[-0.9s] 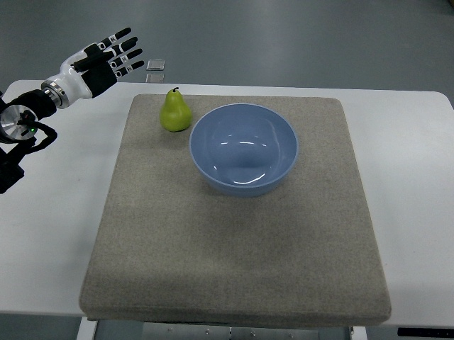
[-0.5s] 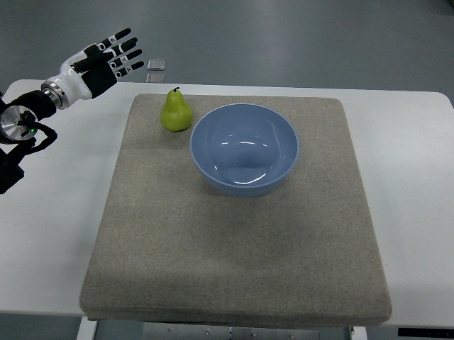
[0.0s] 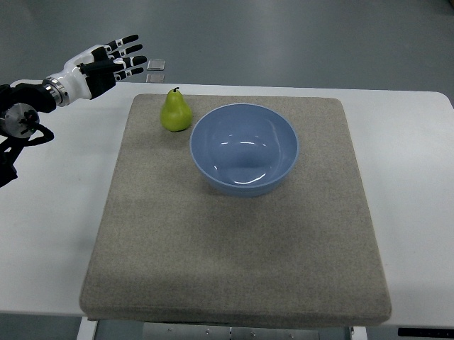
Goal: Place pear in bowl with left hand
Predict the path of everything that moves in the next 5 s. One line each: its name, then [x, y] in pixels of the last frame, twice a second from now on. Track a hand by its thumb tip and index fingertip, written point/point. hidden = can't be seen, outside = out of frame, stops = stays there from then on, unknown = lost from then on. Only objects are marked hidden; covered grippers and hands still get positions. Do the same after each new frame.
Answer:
green pear: [176, 113] [176, 113] [176, 113] [176, 113] [177, 115] [174, 110] [167, 80] [177, 62] [209, 92] [229, 123] [232, 148]
black and white robot hand: [123, 67]/[137, 37] [157, 86]/[158, 41] [162, 106]/[173, 61] [167, 124]/[184, 79] [172, 134]/[188, 94] [172, 132]/[186, 99] [167, 106]/[181, 72] [175, 91]/[195, 54] [202, 121]/[230, 86] [220, 146]/[255, 108] [226, 156]/[265, 109]

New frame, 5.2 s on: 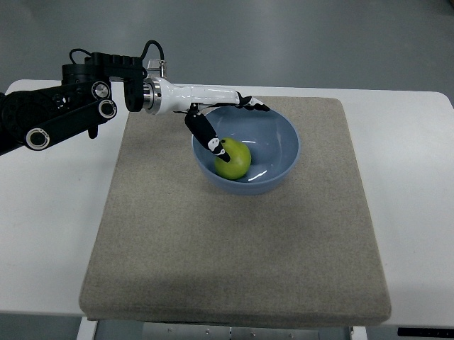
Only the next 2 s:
black and white robot hand: [228, 160]/[269, 110] [216, 111]/[240, 59] [171, 48]/[171, 6] [138, 46]/[132, 17] [134, 57]/[133, 36]

